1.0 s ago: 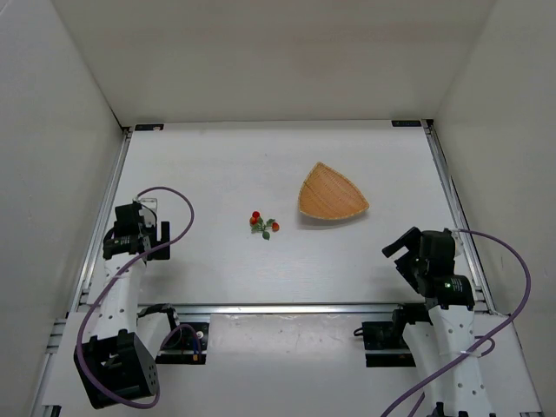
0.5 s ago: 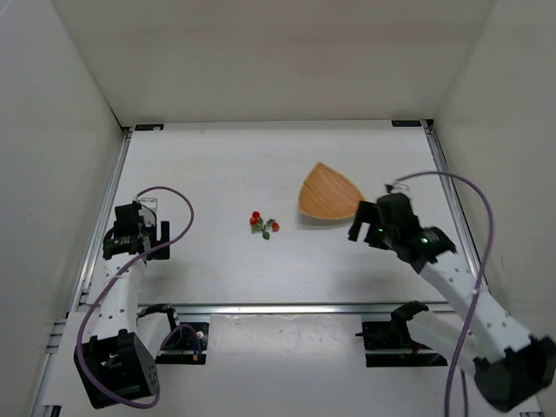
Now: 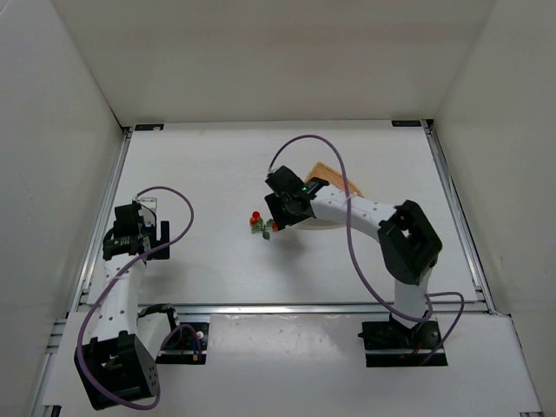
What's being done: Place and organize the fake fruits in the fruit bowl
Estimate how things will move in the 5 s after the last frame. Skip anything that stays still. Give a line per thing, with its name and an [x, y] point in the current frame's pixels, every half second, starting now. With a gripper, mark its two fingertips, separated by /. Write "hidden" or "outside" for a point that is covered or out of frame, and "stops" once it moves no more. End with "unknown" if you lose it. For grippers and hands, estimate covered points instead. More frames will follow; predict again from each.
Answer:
small red-orange fake fruit: [275, 227] [277, 226] hidden hidden [334, 199] [330, 199] stops
red berry sprig with green leaves: [261, 224] [261, 224] [260, 224] [259, 225] [259, 225] [257, 224] [253, 213] hidden [333, 195] stops
robot's left gripper: [130, 252]/[161, 251] [131, 247]/[161, 247] [158, 219]/[186, 226] [196, 210]/[219, 225] [241, 208]/[260, 225] [252, 222]/[262, 230] [251, 216]/[257, 221] [308, 176]/[313, 183] [310, 171]/[325, 193] [194, 152]/[221, 164] [121, 236]/[153, 233]
robot's right gripper: [281, 225]/[297, 218] [272, 229]/[285, 223] [274, 229]/[279, 226] [300, 220]/[304, 218] [327, 201]/[343, 202] [330, 185]/[351, 189] [343, 183]/[364, 189] [368, 190]/[389, 199] [381, 191]/[405, 203] [383, 218]/[412, 233] [388, 224]/[417, 241]

